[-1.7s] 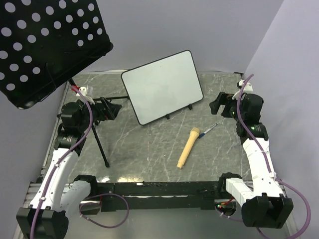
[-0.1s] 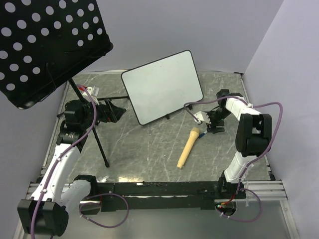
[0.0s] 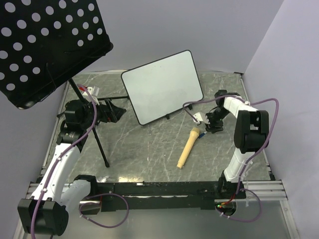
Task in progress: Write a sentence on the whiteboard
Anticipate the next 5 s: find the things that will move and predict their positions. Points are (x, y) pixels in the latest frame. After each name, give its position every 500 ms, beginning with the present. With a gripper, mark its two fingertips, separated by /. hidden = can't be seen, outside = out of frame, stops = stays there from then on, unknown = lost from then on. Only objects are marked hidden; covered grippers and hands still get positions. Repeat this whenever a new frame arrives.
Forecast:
white marker pen: (209, 129) (209, 130) (208, 131) (208, 132) (203, 128) (186, 130) (183, 129) (181, 130) (180, 131) (180, 131) (175, 126)
blue marker cap: (201, 135) (201, 135) (200, 134) (199, 135) (194, 129) (177, 130) (175, 129) (173, 130) (172, 130) hidden hidden
robot's left gripper: (111, 107)/(125, 110) (112, 108)/(125, 110) (117, 107)/(128, 110) (131, 116)/(141, 117) (151, 123)/(159, 123) (166, 128)/(172, 128) (170, 130)/(174, 130) (171, 132)/(173, 132) (171, 132)/(173, 132) (172, 132)/(173, 132) (163, 127)/(164, 127)
robot's right gripper: (212, 133)/(209, 125) (211, 131)/(209, 128) (211, 131)/(210, 129) (211, 133)/(210, 131) (204, 130)/(204, 129) (189, 132)/(189, 131) (186, 131)/(186, 129) (185, 132)/(185, 130) (184, 132)/(184, 131) (183, 133)/(183, 132) (181, 130)/(183, 112)

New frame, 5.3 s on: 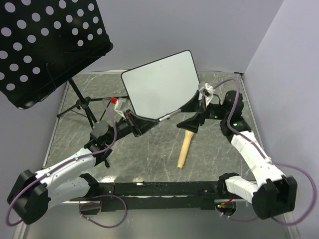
white marker pen: (168, 116) (167, 111) (169, 112) (170, 112) (170, 113) (170, 114) (169, 115) (169, 116) (169, 117) (166, 117) (175, 111)
blue marker cap: (157, 121) (155, 117) (157, 118) (158, 119) (158, 119) (158, 120) (157, 121) (157, 121) (157, 122) (154, 122) (141, 123)
robot's left gripper: (157, 121)/(157, 121) (155, 116)/(155, 116) (158, 117)/(158, 118) (158, 118)/(158, 118) (159, 120)/(159, 121) (158, 121)/(158, 121) (157, 121)/(158, 121) (157, 120)/(158, 121) (158, 121)/(158, 122) (156, 121)/(156, 122) (141, 123)/(142, 123)
robot's right gripper: (177, 124)/(177, 110) (171, 121)/(167, 111) (167, 115)/(163, 110) (165, 116)/(162, 113) (165, 120)/(163, 116) (168, 120)/(165, 114) (167, 121)/(164, 117) (166, 120)/(164, 117) (165, 119)/(164, 118) (165, 119)/(165, 118) (175, 109)/(175, 108)

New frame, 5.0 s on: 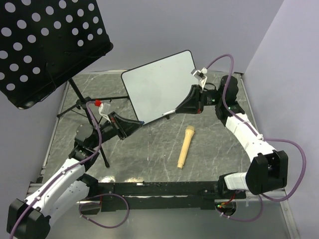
black-framed whiteboard: (163, 86) (163, 86) (163, 86) (163, 86) (163, 86) (164, 85) (164, 85) (165, 85) (164, 85) (164, 84) (171, 82)
white marker pen: (174, 111) (184, 114) (185, 115) (185, 117) (185, 118) (185, 119) (184, 119) stops
blue marker cap: (141, 123) hidden hidden (137, 145) stops
robot's left gripper: (141, 122)/(142, 123) (136, 139)/(137, 139) (132, 143)/(137, 142) (129, 128)/(141, 127) (127, 108)/(138, 106) (133, 102)/(139, 102) (140, 101)/(140, 101) (141, 99)/(142, 99) (141, 98)/(142, 98) (143, 97)/(143, 97) (149, 96)/(149, 96)
robot's right gripper: (175, 110)/(175, 109) (184, 112)/(185, 111) (185, 116)/(185, 115) (184, 117)/(185, 116) (184, 118)/(184, 117) (184, 119)/(184, 118) stops

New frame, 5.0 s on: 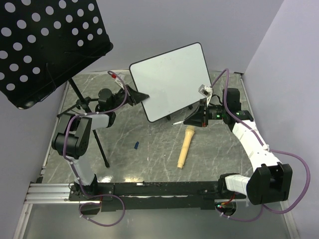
black-framed whiteboard: (171, 81) (171, 99) (170, 104) (170, 106) stops
white marker pen: (184, 121) (184, 122) (185, 121) (183, 122) (177, 117) (168, 111) (162, 107) (156, 103) (152, 101) (152, 102) (153, 107)
robot's left gripper: (148, 95)/(149, 95) (149, 112)/(149, 112) (146, 120)/(147, 120) (147, 122)/(148, 122) stops
robot's right gripper: (184, 121)/(184, 121) (184, 122)/(184, 121) (184, 122)/(184, 121) (182, 122)/(182, 121) (173, 117)/(174, 116) (165, 112)/(165, 111) (156, 106)/(156, 105) (152, 103)/(153, 102) (150, 103)/(150, 101) (149, 103)/(150, 102) (150, 108)/(151, 107)

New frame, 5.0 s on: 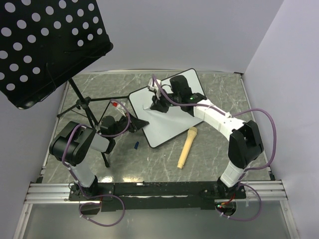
white marker pen: (153, 107) (155, 110) (157, 110) (157, 107) (157, 104) (158, 103) (161, 108) (158, 112) (155, 107) (159, 102) (164, 102)
robot's right gripper: (150, 108)/(151, 107) (154, 114)/(154, 113) (156, 111)/(157, 109) (155, 108)/(155, 106) (155, 106)/(155, 105) (157, 103)/(158, 102) (160, 109)/(160, 108) (157, 113)/(157, 112) (153, 107)/(154, 106) (158, 102)/(158, 101) (162, 102)/(163, 101)

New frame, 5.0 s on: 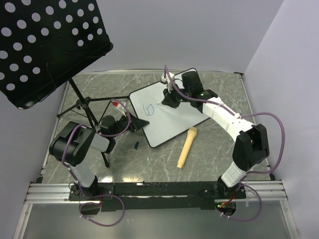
robot's right gripper: (162, 102)/(163, 101) (161, 103)/(161, 102) (160, 102)/(161, 101) (161, 105)/(161, 104) (163, 110)/(163, 109) (163, 99)/(164, 98) (164, 96)/(165, 95) (163, 100)/(164, 99) (162, 106)/(163, 105) (162, 109)/(163, 108) (166, 104)/(167, 103)

